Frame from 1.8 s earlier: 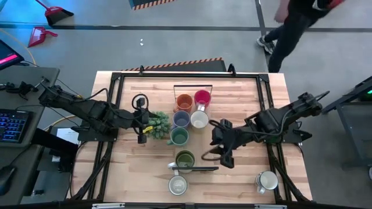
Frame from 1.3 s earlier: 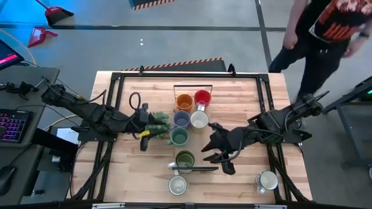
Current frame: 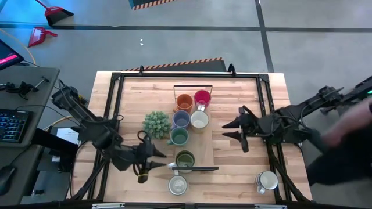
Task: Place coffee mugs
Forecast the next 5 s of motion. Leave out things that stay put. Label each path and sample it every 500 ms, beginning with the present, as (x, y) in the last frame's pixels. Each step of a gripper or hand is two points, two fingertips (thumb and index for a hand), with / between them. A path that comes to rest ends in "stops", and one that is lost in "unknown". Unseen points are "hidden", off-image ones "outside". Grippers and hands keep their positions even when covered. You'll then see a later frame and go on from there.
white mug with blue pattern: (178, 184) (178, 184) (178, 184) (178, 184) (178, 184) (178, 185) (175, 185) (170, 185) (165, 186) (166, 174) (167, 162)
hand on the left: (334, 146)/(325, 147) (344, 198)/(335, 198) outside outside outside outside outside outside outside outside outside
robot's left gripper: (167, 158)/(166, 164) (160, 173)/(161, 179) (167, 176)/(170, 181) (169, 179)/(172, 184) (170, 179)/(173, 184) (170, 178)/(173, 183) (166, 181)/(169, 186) (160, 178)/(164, 183) (160, 180)/(162, 183) (153, 181)/(154, 181) (153, 164)/(153, 164)

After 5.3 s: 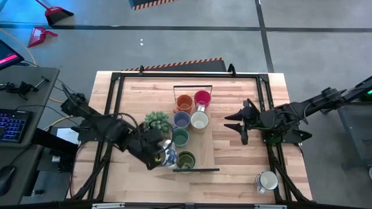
white mug with blue pattern: (167, 155) (182, 145) (199, 135) (201, 140) (204, 145) (204, 147) (204, 146) stops
robot's left gripper: (160, 148)/(160, 148) (173, 131)/(173, 131) (191, 126)/(191, 126) (198, 133)/(198, 133) (201, 139)/(201, 139) stops
robot's right gripper: (224, 124)/(225, 119) (234, 116)/(234, 110) stops

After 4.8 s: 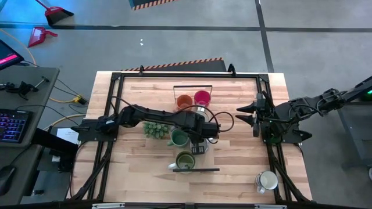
robot's left gripper: (199, 138)/(199, 138) (199, 137)/(200, 139) (200, 138)/(201, 141) (202, 134)/(203, 138) (202, 119)/(202, 124) (164, 92)/(165, 98) (152, 106)/(152, 112) (157, 133)/(156, 138) (163, 134)/(162, 138) (164, 128)/(164, 132) (164, 128)/(164, 132)
robot's right gripper: (235, 116)/(236, 110) (235, 116)/(236, 111) (236, 116)/(236, 111) (236, 117)/(237, 112) (236, 116)/(237, 111) (244, 109)/(244, 103) (244, 106)/(245, 101) (243, 109)/(243, 104) (240, 123)/(240, 118) (246, 134)/(247, 130) (251, 149)/(253, 145)

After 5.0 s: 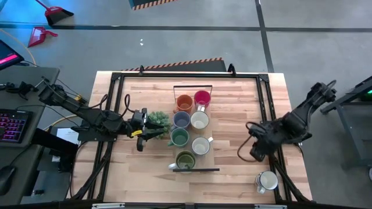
robot's right gripper: (252, 150)/(254, 146) (258, 170)/(262, 167) (262, 180)/(266, 179) (261, 184)/(266, 182) (256, 186)/(261, 185) (254, 182)/(260, 181) (256, 181)/(261, 180) (257, 182)/(260, 181) (259, 181)/(259, 181) (255, 170)/(255, 170) (247, 155)/(247, 155)

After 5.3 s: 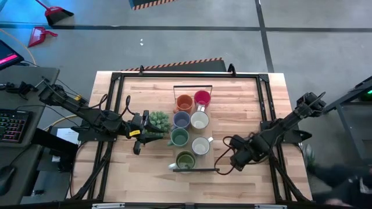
hand on the right: outside (324, 95)/(323, 99) (306, 63)/(304, 68) (279, 40)/(281, 44) (247, 29)/(250, 32) (202, 19)/(205, 23) (145, 22)/(149, 26) (96, 31)/(103, 34) (44, 51)/(52, 54) outside outside
robot's left gripper: (164, 133)/(163, 137) (164, 133)/(163, 137) (164, 133)/(163, 137) (164, 133)/(163, 137) (164, 133)/(163, 137) (164, 132)/(163, 136) (164, 132)/(163, 136) (164, 132)/(163, 136) (162, 138)/(161, 142) (160, 142)/(159, 146) (160, 142)/(159, 146)
robot's right gripper: (240, 154)/(240, 154) (235, 162)/(235, 162) (235, 164)/(235, 164) (233, 164)/(234, 162) (232, 164)/(233, 160) (234, 163)/(235, 158) (216, 146)/(218, 141) (204, 137)/(205, 133) (202, 140)/(204, 135) (201, 140)/(202, 135) (201, 141)/(201, 138)

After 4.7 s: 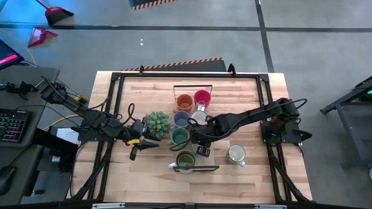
robot's right gripper: (200, 141)/(201, 136) (201, 139)/(201, 138) (202, 139)/(202, 139) (205, 136)/(205, 136) (205, 133)/(205, 132) (206, 132)/(206, 131) (205, 135)/(207, 132) (206, 133)/(208, 129) (215, 134)/(216, 130) (232, 155)/(234, 152) (233, 164)/(236, 161)

